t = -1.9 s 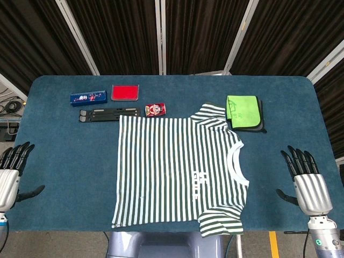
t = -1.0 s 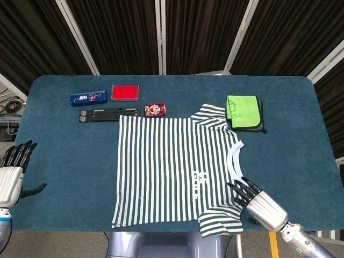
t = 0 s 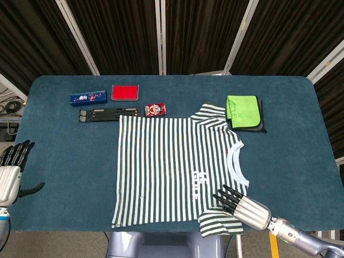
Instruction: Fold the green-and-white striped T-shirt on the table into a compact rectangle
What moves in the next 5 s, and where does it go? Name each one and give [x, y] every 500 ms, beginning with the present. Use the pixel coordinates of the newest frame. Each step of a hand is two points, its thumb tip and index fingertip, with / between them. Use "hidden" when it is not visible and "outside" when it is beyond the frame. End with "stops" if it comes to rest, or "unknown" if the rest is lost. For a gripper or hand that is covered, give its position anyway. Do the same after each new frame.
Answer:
left robot hand: [45, 183]/[34, 143] [45, 183]/[34, 143] [53, 188]/[47, 150] [82, 201]/[88, 178] [97, 219]/[108, 203] [108, 228]/[117, 216] [113, 229]/[121, 220] [116, 227]/[122, 220] [118, 226]/[122, 221] [117, 223]/[121, 221] [118, 221]/[121, 219]
right robot hand: [232, 219]/[223, 208] [230, 216]/[221, 207] [229, 211]/[221, 204] [231, 210]/[223, 202] [233, 209]/[225, 202] [234, 208]/[227, 202] stops

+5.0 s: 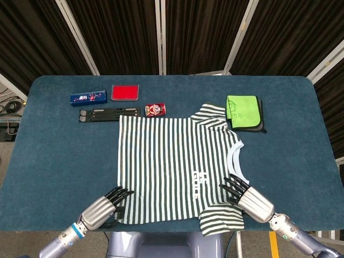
green-and-white striped T-shirt: [182, 169] [181, 170] [180, 175] [178, 183] [176, 190] [174, 195] [174, 197] [174, 197] [173, 185] [174, 174] [174, 170]
left robot hand: [118, 221]/[121, 219] [116, 226]/[119, 224] [111, 239]/[114, 237] [107, 250]/[110, 248] [103, 257]/[107, 256] [101, 257]/[104, 257] [98, 257]/[101, 257] [100, 255]/[103, 252] [101, 219]/[104, 217] [106, 181]/[109, 177] [112, 165]/[113, 162]
right robot hand: [234, 206]/[229, 200] [230, 211]/[224, 206] [225, 222]/[219, 217] [224, 234]/[219, 230] [224, 243]/[218, 239] [224, 250]/[219, 245] [224, 254]/[218, 249] [225, 244]/[220, 239] [230, 216]/[225, 211] [229, 181]/[224, 176] [228, 166]/[222, 161]

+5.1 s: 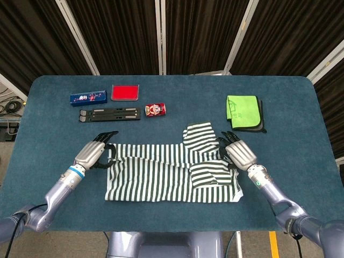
left robot hand: [113, 162]/[114, 159] [114, 156]/[115, 153] [116, 152]/[116, 149] [117, 150]/[117, 147] [117, 149]/[117, 144] [114, 149]/[117, 138] [103, 150]/[101, 123] [79, 152]/[74, 114] [58, 160]/[46, 122] [51, 163]/[37, 125] [53, 163]/[40, 125]
right robot hand: [227, 163]/[222, 158] [225, 157]/[220, 152] [224, 154]/[219, 148] [223, 152]/[218, 146] [222, 149]/[217, 143] [223, 150]/[217, 140] [228, 154]/[219, 129] [237, 153]/[226, 121] [218, 132]/[211, 116] [202, 132]/[196, 119] [197, 132]/[192, 122]

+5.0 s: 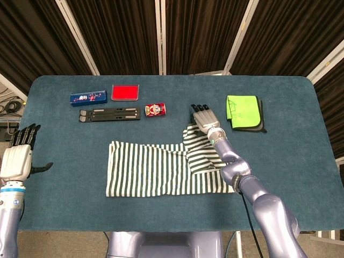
left robot hand: [53, 163]/[40, 125] [54, 163]/[42, 125] [55, 163]/[44, 126] [56, 164]/[45, 126] [58, 165]/[47, 127] [59, 166]/[49, 128] [60, 168]/[51, 129] [61, 169]/[51, 130] [61, 170]/[51, 130] [60, 170]/[50, 130] [59, 169]/[48, 129]
right robot hand: [197, 132]/[192, 122] [195, 133]/[192, 126] [195, 132]/[193, 126] [196, 133]/[194, 127] [197, 137]/[194, 130] [198, 141]/[193, 135] [200, 149]/[196, 144] [203, 160]/[199, 154] [205, 166]/[199, 161] [202, 161]/[192, 148] [199, 152]/[189, 138]

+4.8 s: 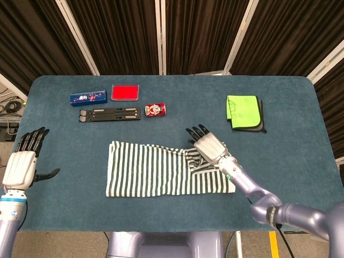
left robot hand: [60, 169]/[49, 130] [58, 168]/[47, 129] [59, 169]/[49, 130] [59, 169]/[49, 130] [60, 170]/[50, 131] [61, 171]/[52, 132] [62, 172]/[53, 133] [74, 170]/[75, 138] [89, 171]/[98, 149] [102, 174]/[114, 161] [106, 173]/[118, 163]
right robot hand: [200, 155]/[189, 141] [198, 147]/[188, 133] [205, 148]/[197, 135] [207, 148]/[201, 137] [210, 152]/[204, 143] [220, 159]/[214, 151] [225, 163]/[219, 153] [250, 168]/[246, 141] [269, 171]/[271, 134] [277, 172]/[285, 134] [278, 172]/[287, 134]

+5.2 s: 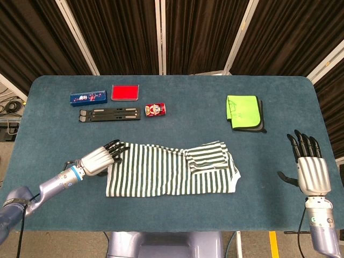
green-and-white striped T-shirt: [171, 170] [171, 170] [172, 170] [173, 170] [169, 170] [147, 171] [116, 171] [108, 171] [126, 171] [135, 170] [138, 170]
left robot hand: [109, 173]/[121, 163] [113, 171]/[124, 165] [117, 169]/[123, 166] [118, 167]/[122, 165] [112, 167]/[117, 165] [86, 169]/[91, 166] [53, 169]/[58, 164] [50, 167]/[56, 158] [94, 160]/[101, 152] [139, 163]/[145, 157] [153, 166]/[159, 161]

